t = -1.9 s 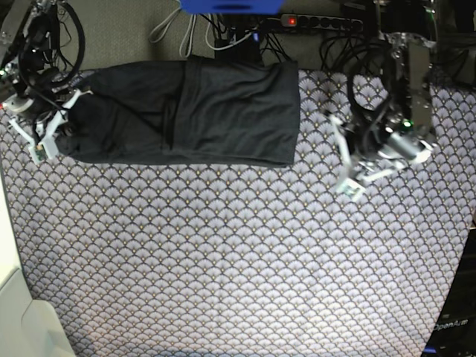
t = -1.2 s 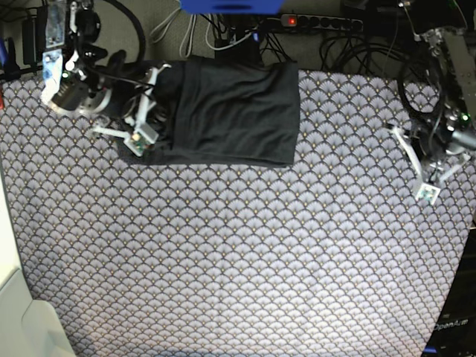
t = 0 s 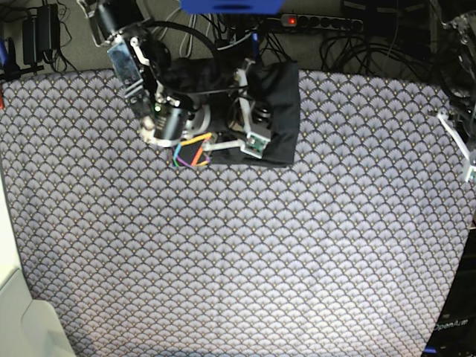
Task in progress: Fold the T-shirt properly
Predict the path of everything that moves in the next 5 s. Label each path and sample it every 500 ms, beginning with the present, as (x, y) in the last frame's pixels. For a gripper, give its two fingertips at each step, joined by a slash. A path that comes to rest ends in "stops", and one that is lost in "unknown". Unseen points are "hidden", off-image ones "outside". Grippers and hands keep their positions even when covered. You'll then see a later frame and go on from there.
robot's left gripper: (456, 137)/(456, 137) (456, 138)/(456, 138) (456, 138)/(456, 138) (456, 138)/(456, 138) (457, 137)/(456, 137) (455, 132)/(455, 132) (449, 130)/(449, 130) (435, 124)/(435, 124) (367, 134)/(367, 134) (343, 145)/(316, 129) (313, 134)/(274, 113)
robot's right gripper: (265, 107)/(264, 110) (270, 103)/(261, 121) (272, 122)/(263, 144) (210, 141)/(209, 143) (272, 112)/(272, 113) (278, 118)/(278, 120) (273, 123)/(273, 125) (274, 152)/(274, 153) (230, 121)/(230, 123) (193, 135)/(193, 136) (189, 134)/(189, 136)

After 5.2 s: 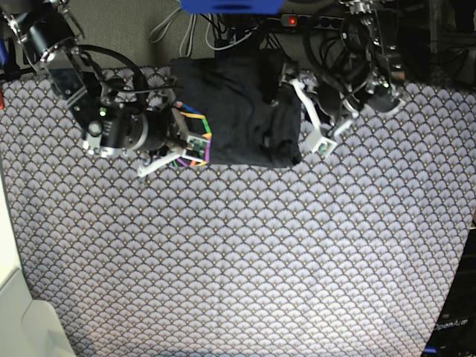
black T-shirt with colorful line print: (235, 110) (235, 110) (235, 110) (234, 110) (234, 109) (237, 124) (216, 136) (203, 155) (196, 162) (193, 163) (194, 167)
robot's left gripper: (305, 118)/(268, 101) (303, 118)/(268, 108) (294, 117)/(270, 110) (280, 117)/(258, 113) (269, 112)/(265, 111) (273, 144)/(268, 143) (232, 170)/(229, 165) (200, 192)/(200, 186) (190, 197)/(190, 192) (187, 197)/(187, 192) (179, 243)/(174, 203)
robot's right gripper: (189, 134)/(189, 136) (190, 134)/(189, 136) (189, 134)/(189, 136) (189, 130)/(189, 131) (169, 156)/(169, 157) (93, 180)/(92, 181) (64, 181)/(63, 182) (41, 173)/(40, 173) (35, 169)/(34, 169) stops

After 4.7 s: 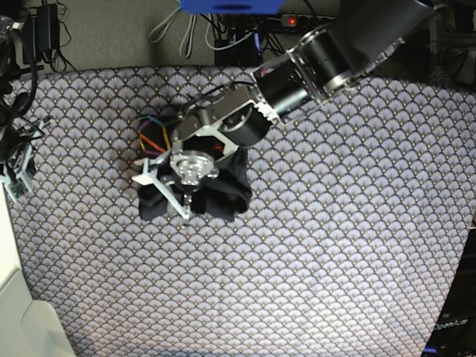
robot's left gripper: (188, 208)/(189, 187) (210, 276)/(192, 236) (339, 242)/(324, 233) (426, 185)/(426, 185) (447, 128)/(447, 128) (462, 127)/(462, 126) (460, 119)/(460, 119) (458, 127)/(458, 127) (461, 134)/(461, 134) outside outside
robot's right gripper: (33, 171)/(32, 171) (33, 172)/(32, 172) (75, 150)/(74, 151) (167, 161)/(166, 162) (187, 185)/(186, 186) (205, 170)/(204, 171) (207, 211)/(207, 212) (177, 198)/(177, 199) (202, 147)/(202, 149) (178, 135)/(178, 136) (104, 122)/(103, 123)

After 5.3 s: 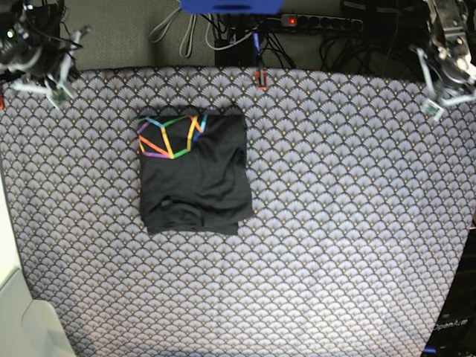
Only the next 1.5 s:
robot's left gripper: (446, 85)/(445, 85) (385, 18)/(385, 18) outside (331, 10)/(331, 10)
robot's right gripper: (76, 76)/(75, 77) (68, 10)/(67, 11) outside (117, 4)/(116, 4)

